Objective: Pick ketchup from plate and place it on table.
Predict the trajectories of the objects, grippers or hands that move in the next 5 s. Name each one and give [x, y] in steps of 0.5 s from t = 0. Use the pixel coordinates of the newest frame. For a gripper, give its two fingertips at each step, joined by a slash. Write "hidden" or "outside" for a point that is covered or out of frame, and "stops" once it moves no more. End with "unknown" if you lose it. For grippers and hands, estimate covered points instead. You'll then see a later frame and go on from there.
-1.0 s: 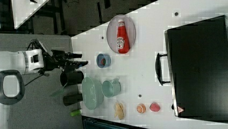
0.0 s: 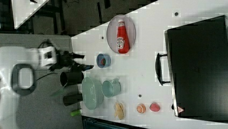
red ketchup bottle: [123, 38] [123, 38] [123, 38] [123, 38] [123, 38] [121, 39] [118, 40] [101, 37] [104, 45] [119, 57] [133, 70]
black robot gripper: [84, 57]/[93, 67] [103, 51]/[109, 57] [120, 45]/[124, 48] [122, 41]/[126, 43] [125, 37]/[129, 39] [123, 37]/[127, 39] [120, 39]/[125, 41] [105, 37]/[109, 39] [108, 45]/[112, 46] [122, 58]/[126, 59] [137, 71]/[141, 72]

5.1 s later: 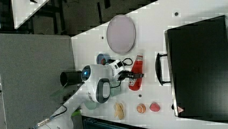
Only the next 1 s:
black robot gripper: [140, 74]/[144, 75] [121, 62]/[128, 66] [102, 49]/[112, 56]

